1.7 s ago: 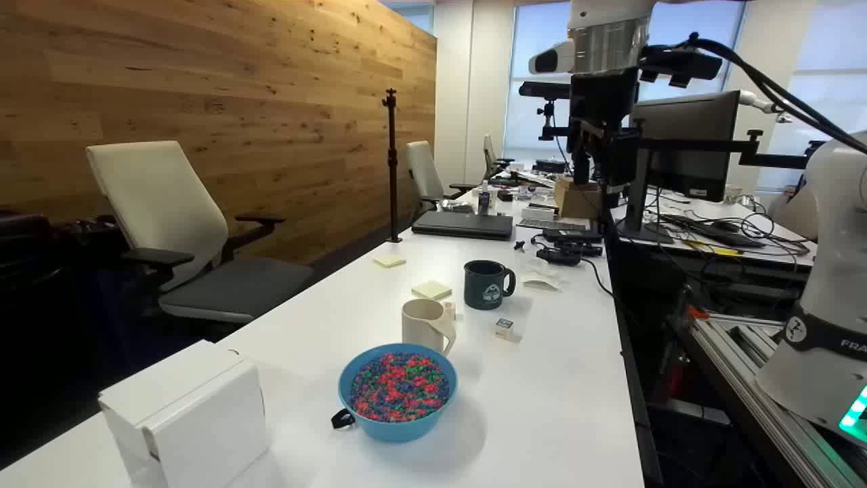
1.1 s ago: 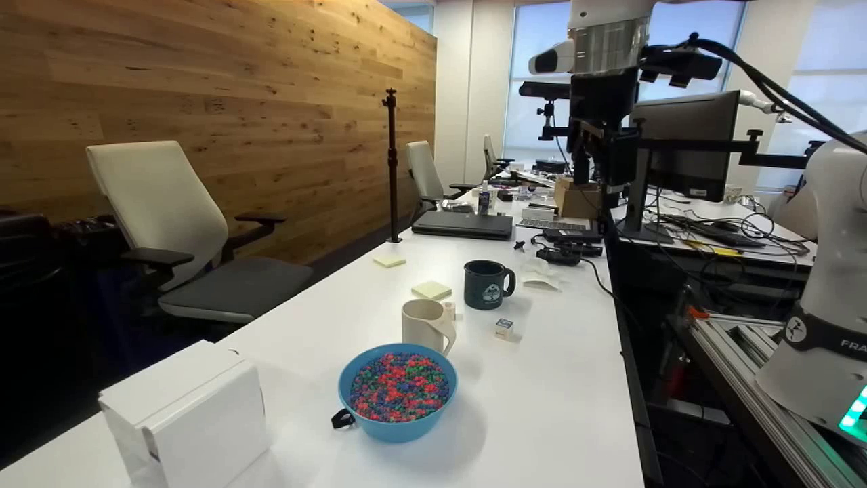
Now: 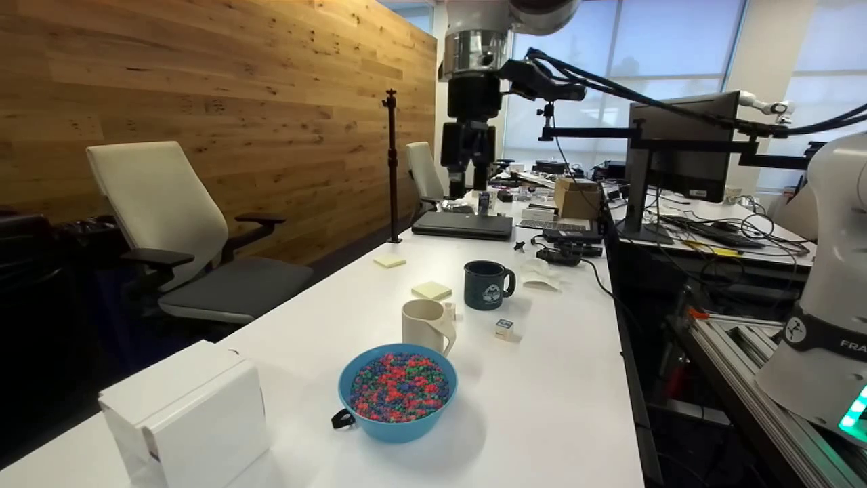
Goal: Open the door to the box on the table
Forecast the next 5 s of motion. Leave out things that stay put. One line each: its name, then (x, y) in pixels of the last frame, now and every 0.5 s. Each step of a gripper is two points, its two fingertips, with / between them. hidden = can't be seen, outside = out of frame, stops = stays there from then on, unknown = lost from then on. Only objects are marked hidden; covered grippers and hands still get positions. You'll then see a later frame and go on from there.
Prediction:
gripper: (480, 190)/(459, 197) (428, 199)/(400, 206) (409, 209)/(378, 217) (408, 232)/(379, 245) (375, 258)/(348, 276) (339, 273)/(308, 294) (323, 282)/(291, 304) (329, 287)/(301, 311) (326, 301)/(297, 327) (303, 311)/(266, 338) (292, 305)/(249, 331)

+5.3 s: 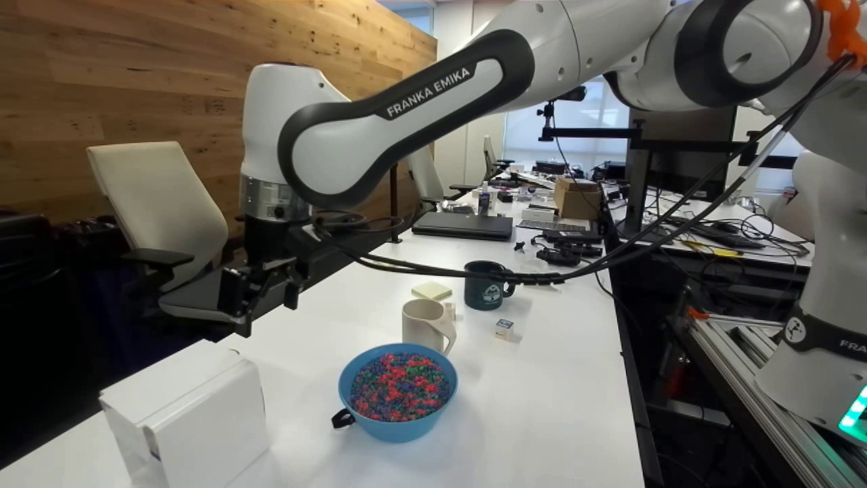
gripper: (290, 307)/(246, 332) (286, 313)/(239, 339) (289, 317)/(238, 342) (293, 318)/(240, 343) (295, 323)/(243, 348) (294, 324)/(242, 350) (288, 322)/(235, 347) stops

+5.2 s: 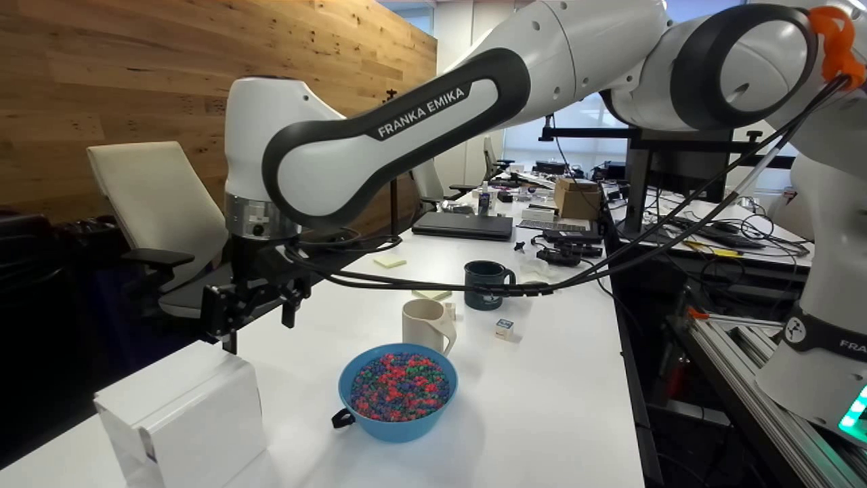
gripper: (287, 325)/(234, 350) (287, 325)/(233, 350) (279, 327)/(236, 347) (281, 325)/(233, 348) (284, 322)/(230, 347) (282, 325)/(232, 348) (284, 325)/(232, 350) (278, 330)/(237, 349) (278, 330)/(237, 350) (276, 342)/(252, 354) (289, 339)/(247, 363)

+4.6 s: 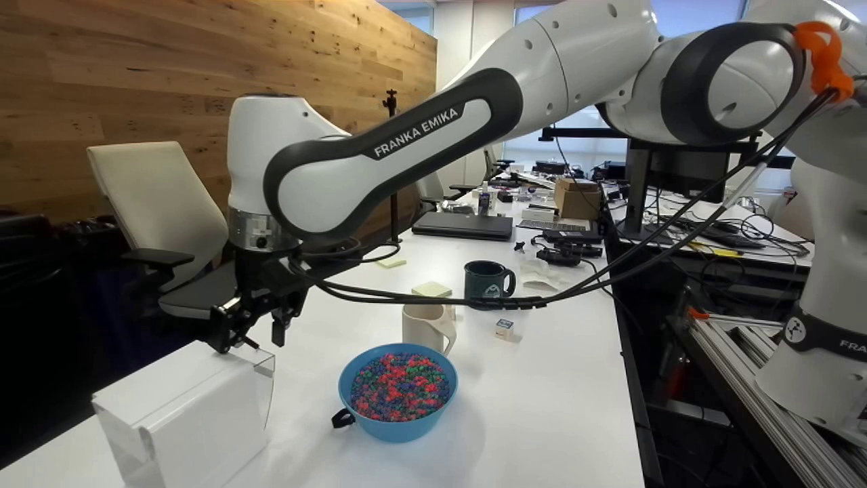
gripper: (278, 342)/(253, 356) (290, 339)/(248, 363) (293, 335)/(245, 363) (301, 334)/(255, 363) (311, 343)/(268, 373) (314, 349)/(272, 380) (313, 347)/(271, 377) (308, 316)/(264, 343) (320, 264)/(274, 286) (340, 234)/(295, 252) (363, 222)/(325, 239)

